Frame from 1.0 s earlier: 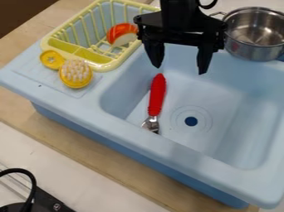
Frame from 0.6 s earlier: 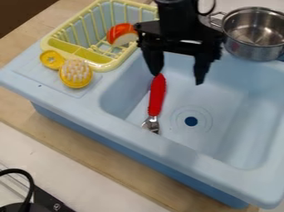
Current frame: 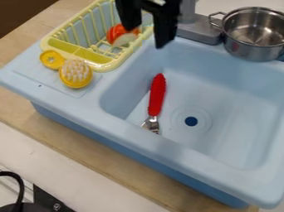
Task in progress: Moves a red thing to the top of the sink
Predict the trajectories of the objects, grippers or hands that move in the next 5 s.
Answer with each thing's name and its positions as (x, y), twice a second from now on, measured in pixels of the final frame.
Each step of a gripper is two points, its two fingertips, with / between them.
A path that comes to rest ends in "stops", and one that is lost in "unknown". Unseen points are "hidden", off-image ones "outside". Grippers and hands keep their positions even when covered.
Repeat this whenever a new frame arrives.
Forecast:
orange and white toy sushi: (123, 35) (123, 35) (123, 35) (123, 35) (123, 35) (125, 38) (125, 39) (118, 25) (124, 27) (155, 48) (202, 48)
black robot gripper: (130, 31)/(159, 48) (112, 16)/(137, 30) (112, 21)/(133, 35) (113, 25)/(129, 40) (114, 29)/(126, 45) (117, 36)/(126, 46) (118, 37)/(125, 46) (110, 21)/(118, 30) (114, 22)/(125, 32) (144, 44)/(155, 54) (189, 43)/(201, 54)

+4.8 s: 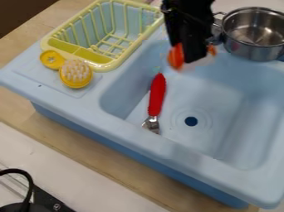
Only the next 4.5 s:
orange and white toy sushi: (192, 56) (217, 36) (235, 28) (246, 22) (254, 19) (257, 23) (248, 29) (252, 32) (254, 33) (255, 33)
black robot gripper: (179, 51)/(191, 62) (203, 31)/(216, 41) (221, 22)/(234, 33) (233, 17)/(245, 27) (242, 15)/(253, 25) (245, 19)/(258, 31) (238, 20)/(260, 39) (238, 18)/(263, 42) (220, 18)/(245, 43) (196, 30)/(222, 57)

